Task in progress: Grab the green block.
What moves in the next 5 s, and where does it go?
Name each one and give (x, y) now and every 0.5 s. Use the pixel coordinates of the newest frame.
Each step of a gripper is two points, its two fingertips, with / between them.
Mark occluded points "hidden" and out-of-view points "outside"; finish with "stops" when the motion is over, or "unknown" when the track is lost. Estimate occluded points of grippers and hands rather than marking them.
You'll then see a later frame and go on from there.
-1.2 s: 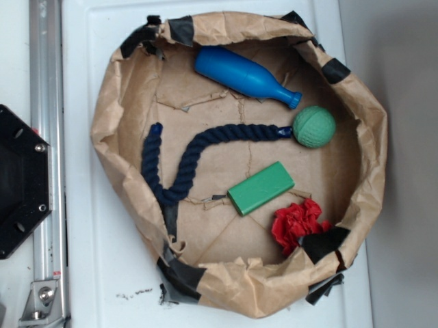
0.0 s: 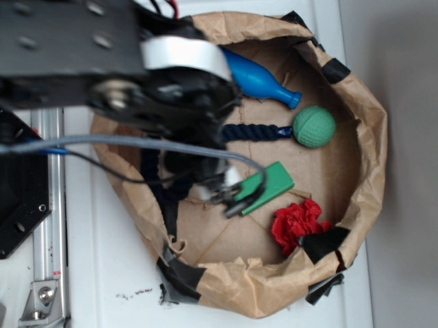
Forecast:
green block: (261, 188) (261, 188) (265, 182) hidden (235, 160) hidden hidden hidden hidden hidden (236, 158)
crumpled red paper: (300, 228) (300, 228) (320, 238) (308, 234) (304, 230) stops
black robot gripper: (204, 113)/(183, 164) (259, 136)/(240, 190) (303, 156)/(289, 208) (278, 165)/(271, 216) (240, 164)/(231, 220) (222, 149)/(214, 206) (205, 133)/(197, 191) (236, 142)/(224, 196) (255, 147)/(240, 198) (242, 132)/(233, 186) (240, 131)/(231, 183)

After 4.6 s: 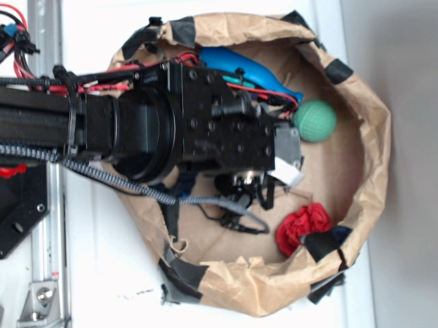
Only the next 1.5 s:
black robot gripper: (240, 128)/(231, 183) (238, 133)/(229, 186) (229, 141)/(219, 197) (219, 150)/(209, 209)

